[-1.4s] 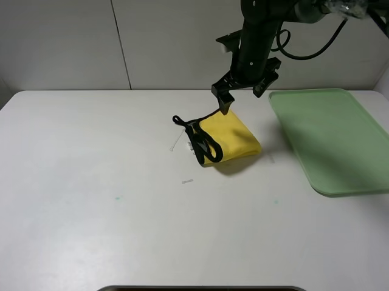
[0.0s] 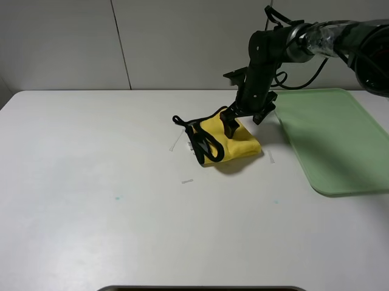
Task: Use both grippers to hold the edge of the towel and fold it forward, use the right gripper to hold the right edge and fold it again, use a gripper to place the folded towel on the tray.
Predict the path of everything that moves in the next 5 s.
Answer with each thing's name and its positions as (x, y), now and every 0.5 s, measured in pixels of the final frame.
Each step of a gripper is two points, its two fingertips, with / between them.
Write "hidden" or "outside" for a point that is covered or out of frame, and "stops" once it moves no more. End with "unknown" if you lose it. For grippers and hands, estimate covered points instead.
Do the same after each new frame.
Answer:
yellow towel with black trim: (223, 139) (224, 138) (227, 135) (232, 132) (250, 118) (293, 113) (310, 114) (321, 118) (329, 121) stops
right gripper: (230, 138)/(257, 124) (232, 136)/(252, 126) (239, 130)/(242, 128) (242, 125)/(245, 123) (261, 108)/(263, 105) (306, 106)/(309, 103) (319, 106)/(333, 104) (325, 107)/(352, 106) (329, 105)/(368, 105) (333, 91)/(376, 94) (346, 74)/(388, 77)

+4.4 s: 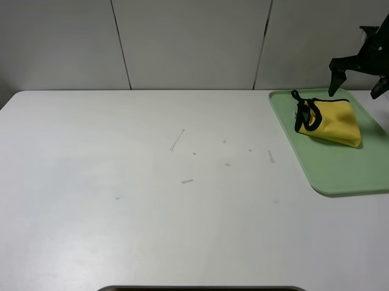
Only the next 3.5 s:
right gripper: (331, 96)/(373, 99) (343, 70)/(388, 73) (359, 101)/(388, 106) (387, 137)/(388, 147) outside outside outside outside

